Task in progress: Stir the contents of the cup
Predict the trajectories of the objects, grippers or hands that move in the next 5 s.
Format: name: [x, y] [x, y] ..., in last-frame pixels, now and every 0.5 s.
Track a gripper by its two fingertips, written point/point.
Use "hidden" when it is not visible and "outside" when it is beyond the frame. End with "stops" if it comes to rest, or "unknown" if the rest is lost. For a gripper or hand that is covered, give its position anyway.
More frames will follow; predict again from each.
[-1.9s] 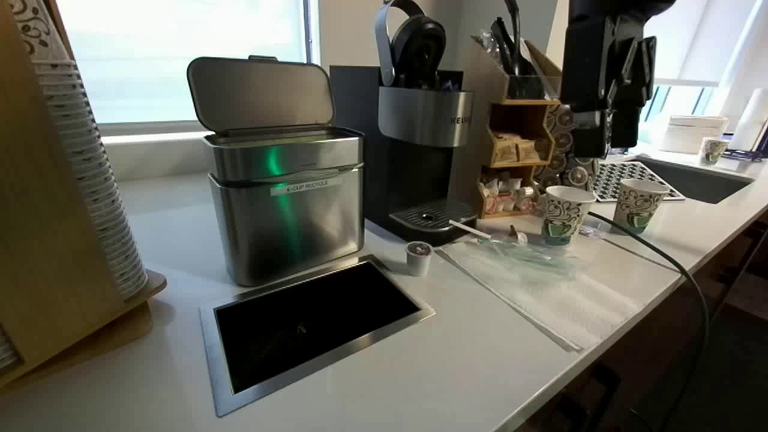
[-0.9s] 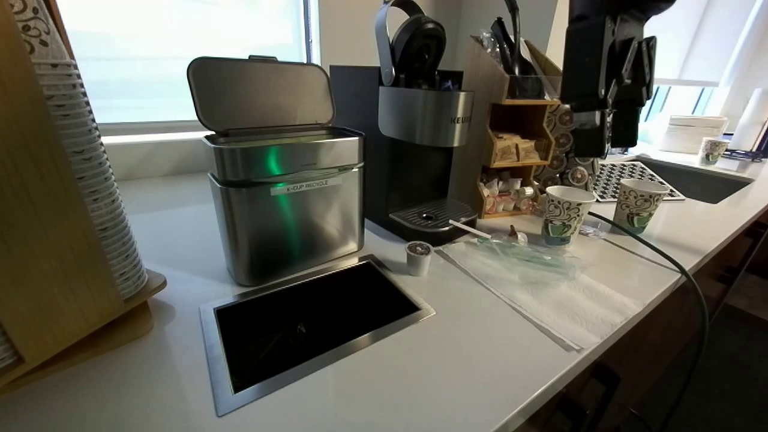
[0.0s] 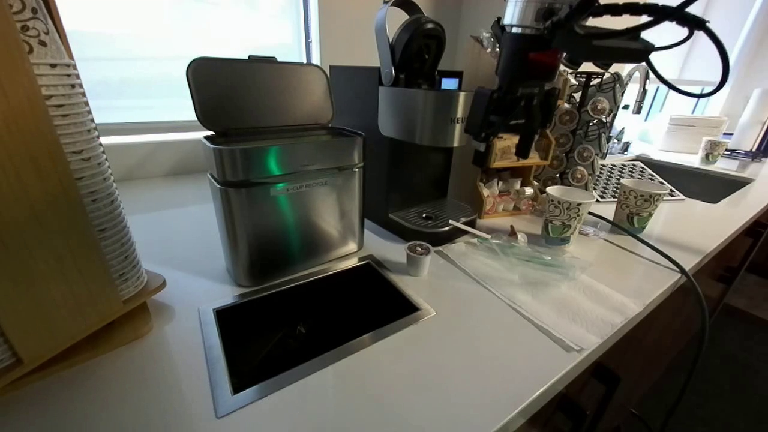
gripper: [521, 157]/[482, 166] [521, 151]/[482, 161] [513, 177]/[478, 200] [507, 191]/[472, 215] [499, 202]/[469, 226] [481, 209]/[450, 235] [483, 214]/[453, 242] [483, 206]/[455, 236] [480, 218]/[461, 238] [473, 225]/[470, 228] [480, 212]/[479, 213]

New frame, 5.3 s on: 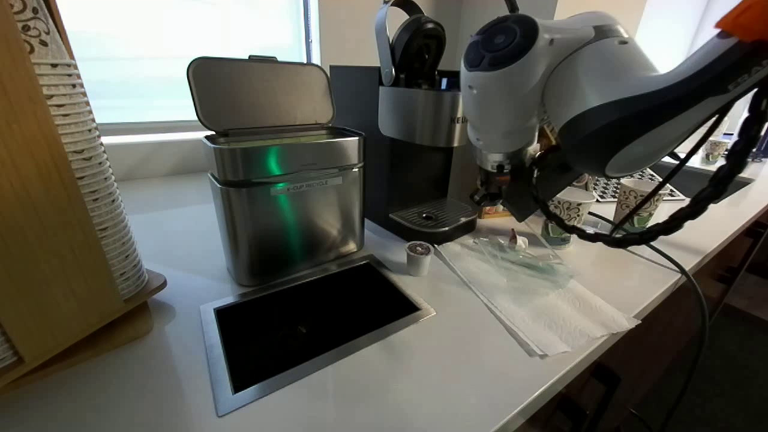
white plastic stirrer: [530, 228] [554, 210] [578, 191] [592, 173] [599, 157] [607, 143] [611, 132] [599, 151] [586, 170] [574, 189] [569, 200]
gripper: [504, 200]/[503, 200] [558, 168]/[557, 169] [589, 143]/[588, 143] [587, 138]/[586, 138] [617, 118]/[615, 118] [656, 101]/[655, 101] [650, 78]/[649, 78] [617, 106]/[616, 106] [599, 134]/[598, 134] [598, 142]/[597, 142] [602, 158]/[600, 158]

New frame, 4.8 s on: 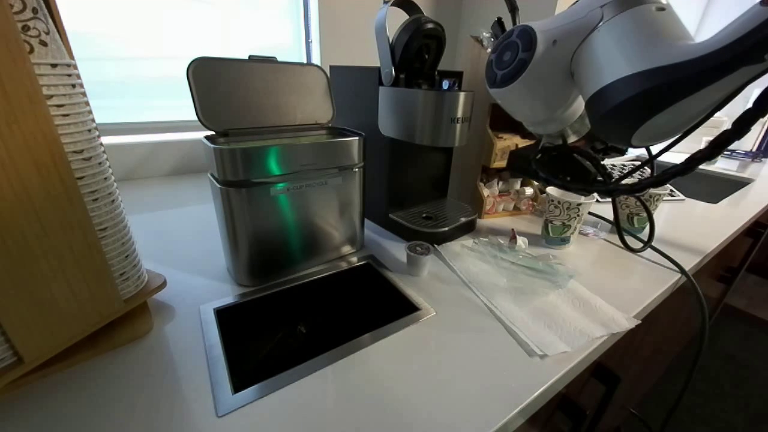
gripper: [601, 153]/[600, 153] [597, 157]/[596, 156] [586, 149]/[585, 149] [590, 155]/[589, 155] [581, 150]/[580, 149] [593, 154]/[592, 153] [591, 155]/[590, 154] [580, 153]/[579, 152] [584, 154]/[583, 153] [582, 161]/[581, 161] [574, 158]/[573, 158]

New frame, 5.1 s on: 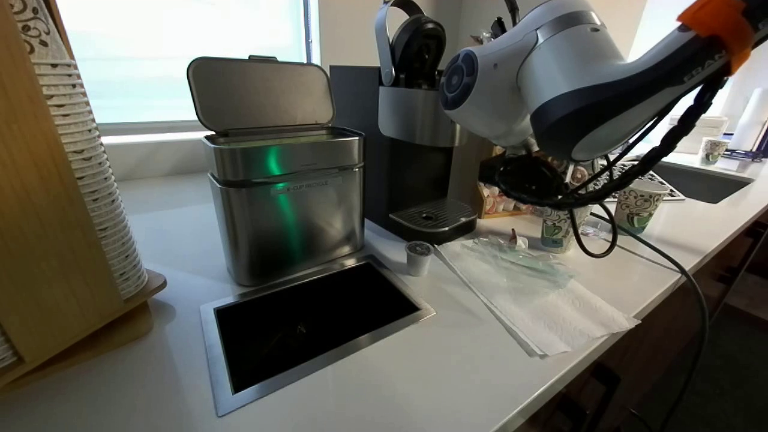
white plastic stirrer: hidden hidden hidden [581, 142] [594, 99] [586, 138] [570, 172] [566, 182] [563, 195] [552, 238] [559, 258]
gripper: [576, 156]/[575, 155] [588, 159]/[587, 159] [591, 151]/[590, 151] [646, 74]/[645, 74] [624, 17]/[622, 17] [602, 70]/[600, 70] [558, 113]/[556, 114] [550, 119]/[548, 119] [538, 150]/[537, 150] [512, 205]/[511, 206] [529, 196]/[511, 210]

